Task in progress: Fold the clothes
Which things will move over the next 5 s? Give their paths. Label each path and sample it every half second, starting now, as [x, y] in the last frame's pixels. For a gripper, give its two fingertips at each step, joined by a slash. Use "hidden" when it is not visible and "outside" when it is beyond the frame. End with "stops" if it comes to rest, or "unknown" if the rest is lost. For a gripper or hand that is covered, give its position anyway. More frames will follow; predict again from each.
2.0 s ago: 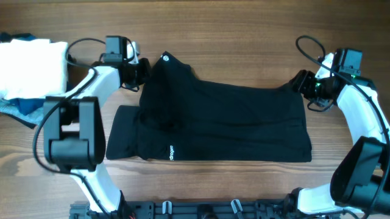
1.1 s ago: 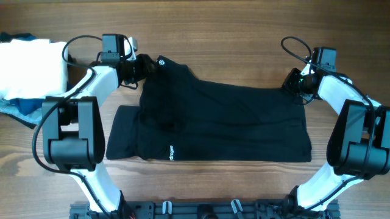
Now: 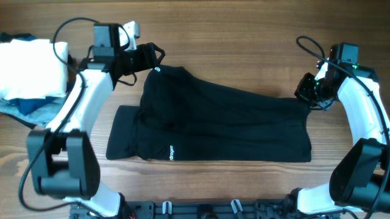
black shirt with white logo: [208, 121] [208, 121] [208, 121] [208, 121] [208, 121] [208, 124] [209, 127] [209, 131] [209, 135] stops
robot's left gripper: [144, 57]/[161, 53] [151, 65]/[167, 62] [158, 68]/[163, 67] [156, 56]/[167, 55] [159, 57]/[167, 57] [161, 61]/[168, 63] [158, 54]/[158, 54] [152, 105]/[152, 105] [147, 116]/[147, 116] [150, 116]/[150, 116] [138, 138]/[138, 138]
robot's right gripper: [299, 97]/[299, 97] [299, 97]/[299, 97] [299, 96]/[299, 97] [299, 96]/[299, 97] [299, 97]/[299, 97] [299, 97]/[299, 97] [300, 91]/[300, 91] [306, 109]/[306, 109] [305, 127]/[305, 127] [305, 126]/[305, 126] [304, 123]/[306, 124]

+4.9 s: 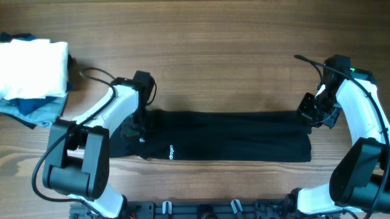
black shirt with white logo: [209, 136] [209, 136] [209, 136] [209, 136] [208, 134] [208, 132] [215, 125] [219, 123] [202, 125] [198, 125] [198, 125]
robot's left gripper: [139, 135]/[139, 134] [132, 137]/[140, 136] [150, 108]/[160, 105] [156, 136]/[167, 134] [144, 126]/[168, 120] [142, 121]/[169, 115] [137, 120]/[163, 113] [133, 120]/[159, 112] stops
robot's right gripper: [305, 123]/[306, 123] [303, 130]/[310, 133] [278, 110]/[285, 113] [274, 132]/[284, 138] [285, 126]/[304, 139] [284, 128]/[294, 135] [305, 110]/[305, 111] [299, 105]/[300, 105] [249, 111]/[249, 111] [220, 117]/[225, 117] [237, 107]/[241, 107]

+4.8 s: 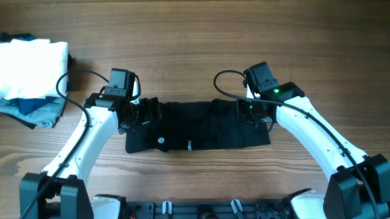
black shirt with white logo: [198, 125] [198, 125] [198, 125] [199, 125] [199, 125] [184, 123] [184, 122] [201, 123] [208, 124] stops
robot's left gripper: [133, 120]/[159, 112] [133, 121]/[159, 112] [133, 122]/[159, 113] [132, 125]/[158, 119] [144, 126]/[151, 124] [142, 124]/[142, 124] [125, 110]/[126, 109] [202, 115]/[204, 116] [208, 108]/[211, 108] [212, 111]/[216, 111] [188, 100]/[192, 100]
robot's right gripper: [241, 115]/[245, 116] [225, 105]/[229, 105] [211, 115]/[217, 115] [241, 91]/[253, 93] [242, 92]/[254, 93] [244, 91]/[256, 93] [261, 94]/[273, 97] [262, 95]/[275, 99] [256, 108]/[263, 109] [242, 124]/[246, 124] [237, 108]/[248, 109]

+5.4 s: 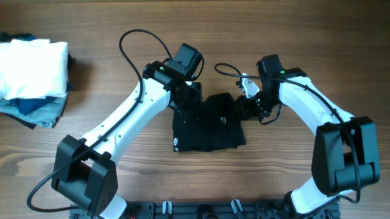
black shirt with white logo: [208, 123] [217, 122] [226, 120] [232, 119] [236, 117] [239, 116] [230, 107] [92, 57] [42, 54] [26, 62] [26, 63]
robot's left gripper: [187, 100]/[192, 100] [187, 100]/[192, 100] [191, 85]/[203, 86] [189, 100]/[201, 103] [184, 120]/[196, 121] [204, 92]/[225, 94] [235, 106]/[236, 106] [81, 37]/[83, 37] outside/[0, 43] outside [54, 36]/[86, 32]
robot's right gripper: [231, 118]/[238, 118] [260, 113]/[260, 113] [271, 109]/[273, 110] [237, 124]/[242, 124] [257, 95]/[264, 96] [264, 88]/[280, 90] [264, 90]/[280, 92] [266, 90]/[281, 93] [265, 90]/[281, 94] [265, 91]/[282, 94] [249, 72]/[276, 78]

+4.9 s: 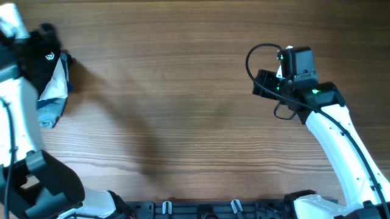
robot's left gripper: [19, 37]/[52, 28] [116, 100]/[146, 98] [106, 103]/[141, 103] [105, 106]/[139, 106] [105, 106]/[139, 106] [105, 107]/[139, 107] [105, 107]/[139, 107] [105, 107]/[139, 107] [104, 110]/[138, 110] [107, 123]/[140, 125] [110, 114]/[142, 118]
robot's right gripper: [256, 81]/[281, 86] [246, 75]/[274, 82] [268, 98]/[298, 107] [261, 104]/[290, 114] [266, 103]/[298, 109] [276, 109]/[308, 107] [271, 114]/[303, 110] stops

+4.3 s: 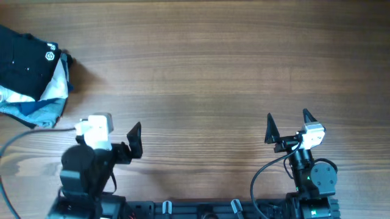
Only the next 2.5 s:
robot's left gripper: [104, 122]/[138, 123] [107, 113]/[140, 116] [112, 114]/[144, 119] stops

